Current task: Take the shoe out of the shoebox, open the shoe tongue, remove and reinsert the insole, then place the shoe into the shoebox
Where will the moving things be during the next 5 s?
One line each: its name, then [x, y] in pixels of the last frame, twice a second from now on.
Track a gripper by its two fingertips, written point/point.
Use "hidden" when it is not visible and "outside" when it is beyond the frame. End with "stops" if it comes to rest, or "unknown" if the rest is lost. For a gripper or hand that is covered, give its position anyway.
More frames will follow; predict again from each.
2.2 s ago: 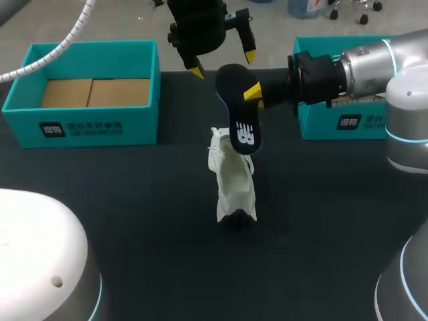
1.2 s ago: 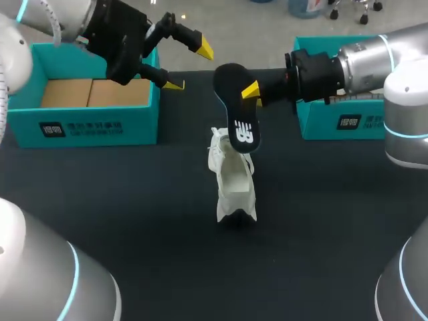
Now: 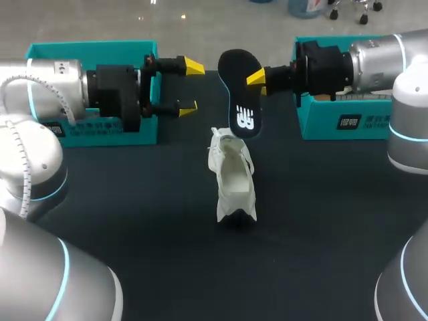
black insole with white logo: [241, 92] [237, 96] [235, 96] [234, 97] [232, 100] [230, 105] stops
robot's left gripper: [202, 72]/[196, 104] [215, 75]/[213, 99] [226, 79]/[226, 92] [231, 82]/[231, 89] [232, 87]/[232, 89] [228, 93]/[228, 96] stops
robot's right gripper: [247, 83]/[247, 85] [242, 86]/[242, 87] [241, 86]/[241, 88] [239, 89]/[239, 90] [239, 88]/[240, 92] [260, 78]/[266, 108] [262, 75]/[270, 110] [290, 79]/[296, 109] [321, 90]/[331, 118] [336, 118]/[355, 143] [338, 126]/[358, 151]

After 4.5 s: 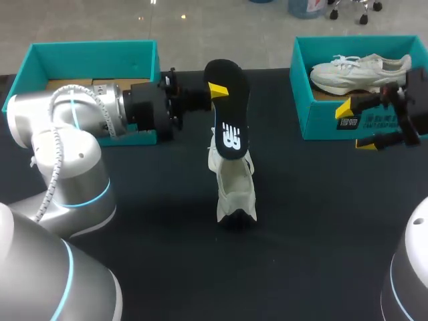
black insole with white logo: [228, 108] [230, 108] [229, 108] [219, 106] [218, 113] [220, 131] [213, 149] [219, 167] [223, 185] [224, 185] [220, 175]
robot's left gripper: [226, 93]/[226, 95] [226, 93]/[226, 95] [229, 98]/[229, 101] [219, 102]/[219, 105] [219, 101]/[219, 104] [223, 132]/[223, 135] [214, 150]/[214, 153] [222, 166]/[222, 169] [220, 180]/[220, 183] [220, 180]/[220, 182] [217, 170]/[216, 172]
robot's right gripper: [336, 118]/[355, 143] [338, 126]/[358, 151] stops

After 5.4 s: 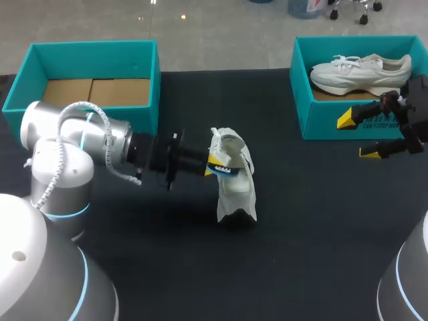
black insole with white logo: [223, 171] [229, 167] [230, 170] [232, 170] [234, 170] [236, 170] [236, 173] [237, 175] [236, 178] stops
robot's left gripper: [222, 167]/[221, 169] [228, 166]/[227, 168] [228, 169]/[228, 172] [231, 168]/[230, 171] [233, 171]/[232, 173] [235, 170]/[235, 172] [236, 172]/[235, 175] [235, 175]/[234, 178] stops

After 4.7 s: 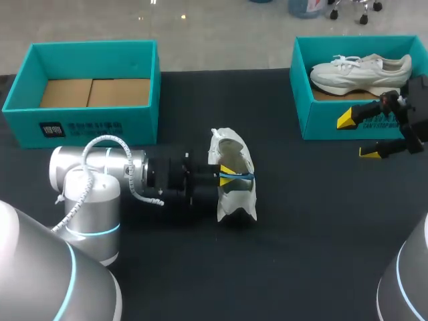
black insole with white logo: [236, 181] [236, 181] [236, 181] [236, 182] [235, 181] [233, 174] [234, 174] [234, 171] stops

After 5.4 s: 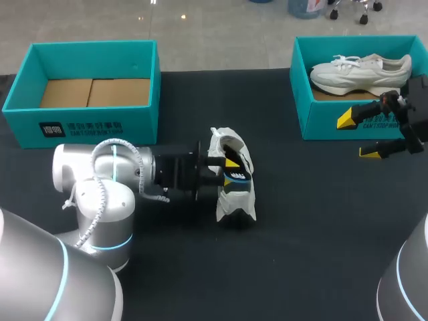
robot's left gripper: [237, 169]/[237, 176] [231, 176]/[231, 179] [233, 174]/[233, 176] [231, 172]/[230, 180] [229, 180]/[228, 181] [231, 173]/[230, 182] [232, 181]/[232, 182] [234, 172]/[233, 185] [227, 160]/[225, 175] [223, 170]/[223, 171] [224, 166]/[224, 166]

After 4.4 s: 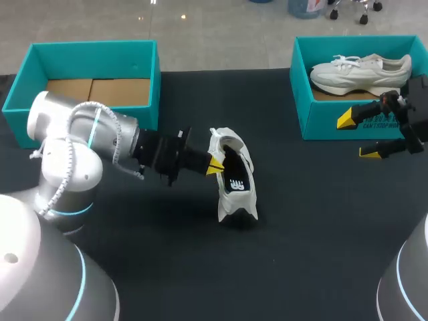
robot's left gripper: [222, 169]/[222, 169] [224, 166]/[224, 166] [220, 167]/[220, 167] [220, 166]/[220, 166] [222, 167]/[221, 167] [229, 172]/[229, 172] [233, 186]/[232, 186] [238, 188]/[237, 188] [238, 194]/[237, 194] [238, 198]/[238, 198] [236, 178]/[235, 178]

